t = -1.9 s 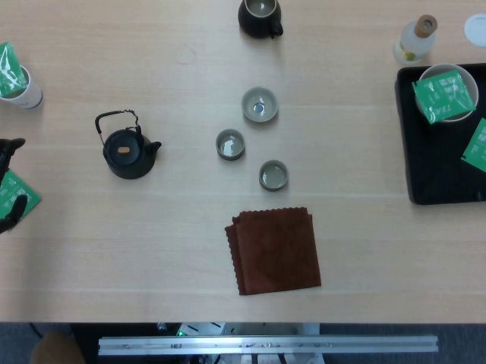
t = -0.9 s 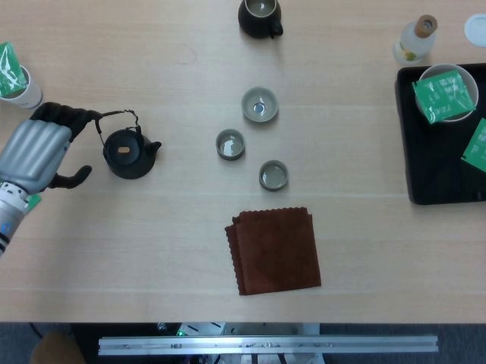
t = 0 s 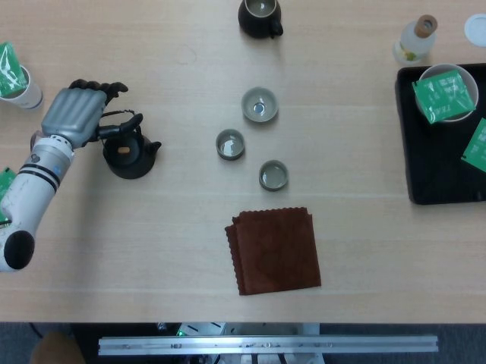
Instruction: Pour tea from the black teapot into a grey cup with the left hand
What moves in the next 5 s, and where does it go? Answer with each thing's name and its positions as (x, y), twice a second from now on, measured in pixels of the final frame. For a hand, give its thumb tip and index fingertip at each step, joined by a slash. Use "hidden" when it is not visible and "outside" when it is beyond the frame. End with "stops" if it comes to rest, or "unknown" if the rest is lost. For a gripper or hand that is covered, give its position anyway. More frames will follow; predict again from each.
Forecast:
black teapot: (129, 150) (129, 150) (130, 152) (130, 154) (131, 155) (131, 155) (130, 158) (129, 162) (130, 162) (126, 161) (117, 159)
left robot hand: (140, 116)/(127, 89) (146, 118)/(127, 101) (150, 124)/(129, 111) (153, 130)/(129, 121) (153, 136)/(126, 128) (152, 141)/(123, 132) (151, 143)/(122, 135) (155, 145)/(125, 138) (162, 146)/(131, 140) (161, 145)/(129, 139) (158, 143)/(126, 138)

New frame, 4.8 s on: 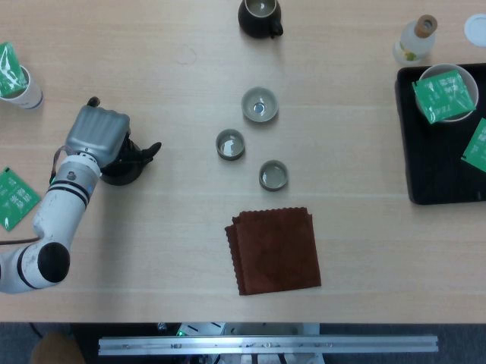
black teapot: (119, 158) (114, 160) (99, 149) (93, 143) (86, 140) (85, 138) (90, 139) (124, 141) (155, 145) (180, 139) (192, 132)
left robot hand: (159, 144)/(127, 139) (156, 143)/(124, 137) (146, 141)/(118, 133) (134, 132)/(108, 125) (129, 110)/(98, 115) (113, 106)/(95, 113) (118, 111)/(105, 115) (156, 121)/(144, 125) (191, 127)/(180, 130) (216, 123)/(206, 126) (229, 116)/(218, 120)

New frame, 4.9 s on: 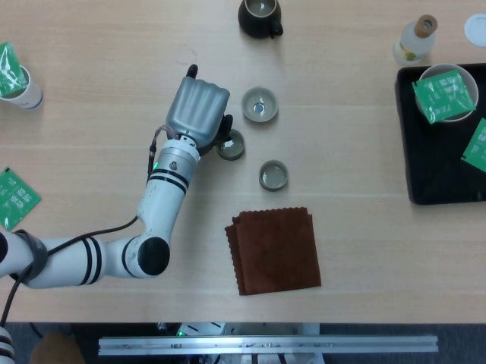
black teapot: (193, 133) (190, 128) (186, 127) (187, 121) (186, 122) (188, 125) (185, 128) (176, 123) (152, 137) (134, 149) (127, 153)
left robot hand: (229, 117)/(219, 120) (228, 114)/(217, 119) (226, 116)/(215, 121) (225, 117)/(215, 121) (224, 118)/(214, 121) (226, 117)/(215, 121) (216, 111)/(206, 114) (194, 98)/(182, 99) (168, 113)/(154, 114) (149, 128)/(133, 128) (140, 136)/(127, 135)

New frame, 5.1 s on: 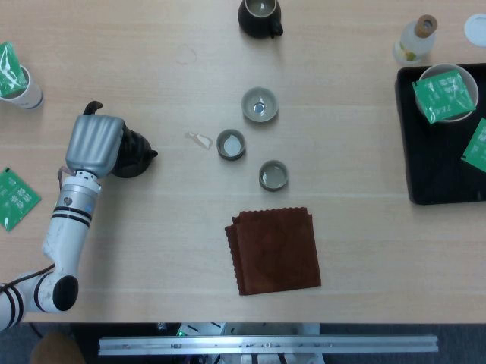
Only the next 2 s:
left robot hand: (138, 137)/(125, 136) (144, 133)/(128, 129) (143, 126)/(129, 117) (118, 126)/(111, 112) (65, 146)/(58, 131)

